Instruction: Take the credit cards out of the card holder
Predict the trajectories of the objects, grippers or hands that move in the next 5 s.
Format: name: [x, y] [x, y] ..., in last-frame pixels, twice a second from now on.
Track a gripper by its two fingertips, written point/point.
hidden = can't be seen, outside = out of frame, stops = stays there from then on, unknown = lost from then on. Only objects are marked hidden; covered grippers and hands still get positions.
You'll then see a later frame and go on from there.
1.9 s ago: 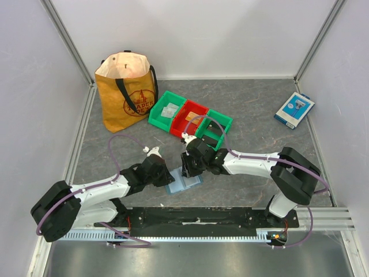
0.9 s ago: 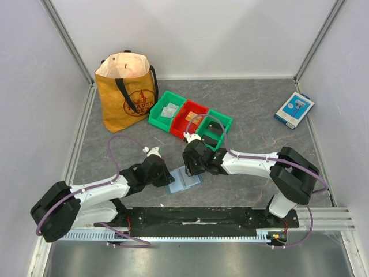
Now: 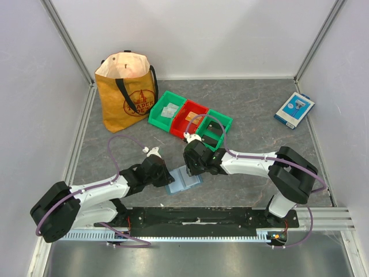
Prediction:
robot's left gripper: [173, 179]/[173, 179] [173, 180]/[173, 180] [168, 177]/[170, 177] [162, 175]/[164, 174] [164, 176]/[166, 175] [169, 179]/[169, 179] [170, 181]/[170, 181] [170, 180]/[170, 180] [170, 180]/[170, 180] [170, 180]/[170, 180] [174, 178]/[175, 177]
robot's right gripper: [188, 171]/[193, 169] [182, 170]/[187, 168] [176, 176]/[180, 174] [174, 180]/[179, 177] [173, 178]/[182, 172] [182, 172]/[185, 170] [180, 176]/[183, 175] [182, 177]/[184, 177] [183, 177]/[183, 177] [186, 176]/[186, 176] [186, 176]/[186, 176]

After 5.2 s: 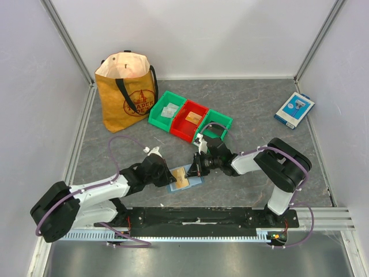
orange credit card: [180, 178] [180, 178] [180, 178] [180, 178] [180, 178] [181, 178] [183, 177] [183, 177] [184, 177] [183, 177] [188, 174]
robot's right gripper: [186, 176]/[186, 176] [186, 176]/[186, 176] [187, 176]/[187, 176] [186, 176]/[187, 176] [186, 176]/[186, 176] [188, 176]/[188, 176] [189, 175]/[189, 175] [190, 175]/[190, 175] [190, 174]/[190, 174] [188, 174]/[188, 174] [194, 171]/[194, 171]

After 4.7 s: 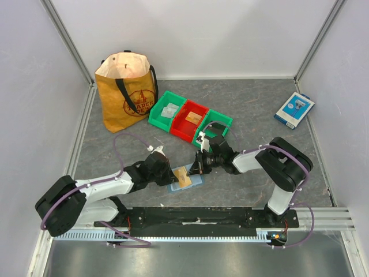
orange credit card: [183, 177] [192, 171] [194, 167] [189, 161] [187, 161] [184, 153] [185, 126] [190, 120] stops
robot's left gripper: [177, 180]/[177, 180] [176, 181]/[176, 181] [175, 175]/[185, 172] [183, 166]/[188, 166] [186, 164]/[188, 164] [184, 157]/[184, 157] [186, 126]/[186, 126] [193, 115]/[193, 115] [190, 118]/[194, 109] [182, 122]/[190, 111] [153, 134]/[166, 127]
robot's right gripper: [188, 174]/[188, 174] [198, 168]/[198, 168] [198, 163]/[198, 163] [194, 158]/[194, 158] [193, 158]/[193, 158] [196, 157]/[200, 156] [210, 151]/[223, 148] [219, 153]/[234, 150] [220, 155]/[236, 151] [218, 155]/[233, 152] [198, 170]/[212, 163]

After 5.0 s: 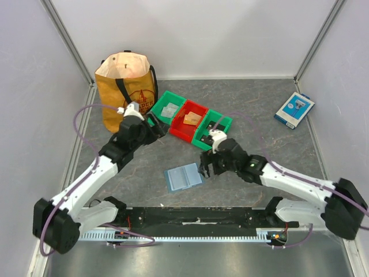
blue card holder: [184, 177] [184, 177] [186, 176] [188, 175] [197, 171] [197, 171] [198, 171] [198, 171] [198, 171] [197, 171] [195, 172]
robot's left gripper: [156, 133]/[169, 126] [124, 145]/[141, 141] [121, 147]/[139, 143] [136, 152]/[152, 150] [159, 163]/[168, 160] [168, 171]/[178, 169] [171, 174]/[178, 173] [174, 174]/[181, 173] [177, 174]/[183, 173] [180, 171]/[186, 170] [183, 170]/[190, 167]
robot's right gripper: [199, 169]/[214, 162] [172, 181]/[185, 169] [175, 183]/[184, 173] [184, 175]/[185, 174] [201, 166]/[203, 166] [205, 164]/[216, 161] [193, 166]/[203, 159] [191, 175]/[201, 166] [194, 173]/[200, 169] [196, 172]/[198, 170] [193, 173]/[195, 172]

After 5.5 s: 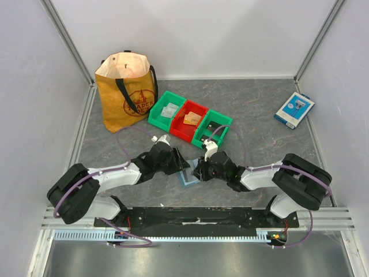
robot's left gripper: [182, 168]/[189, 165] [180, 165]/[190, 162] [183, 168]/[191, 165] [184, 165]/[192, 163] [187, 163]/[195, 161] [192, 164]/[198, 163] [198, 166]/[204, 164] [207, 164]/[213, 162] [192, 158]/[198, 157] [187, 173]/[190, 173] [188, 176]/[189, 176]
robot's right gripper: [192, 173]/[194, 172] [192, 173]/[194, 172] [192, 174]/[193, 173] [192, 174]/[194, 173] [192, 174]/[194, 173] [191, 174]/[200, 171] [202, 168]/[213, 163] [210, 164]/[217, 161] [204, 173]/[209, 171] [200, 171]/[202, 171] [200, 173]/[201, 173]

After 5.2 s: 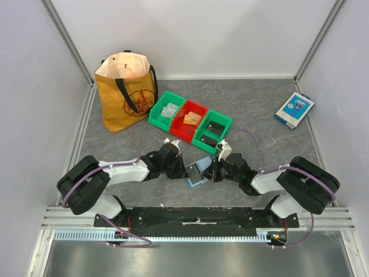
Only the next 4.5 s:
black credit card: [194, 174] [195, 173] [197, 173] [197, 172] [202, 165] [210, 145] [215, 126] [214, 130] [213, 133] [212, 134]
robot's left gripper: [188, 176]/[188, 176] [187, 177]/[187, 177] [187, 177]/[187, 177] [187, 177]/[187, 177] [184, 178]/[184, 178] [171, 179]/[173, 179] [145, 152]/[160, 150] [137, 149]/[153, 149] stops
robot's right gripper: [200, 174]/[200, 174] [202, 171]/[202, 171] [202, 173]/[203, 173] [201, 174]/[201, 174] [207, 165]/[207, 165] [214, 141]/[214, 141] [219, 127]/[219, 127] [219, 127]/[219, 126] [206, 129]/[217, 120] [190, 176]/[202, 164]

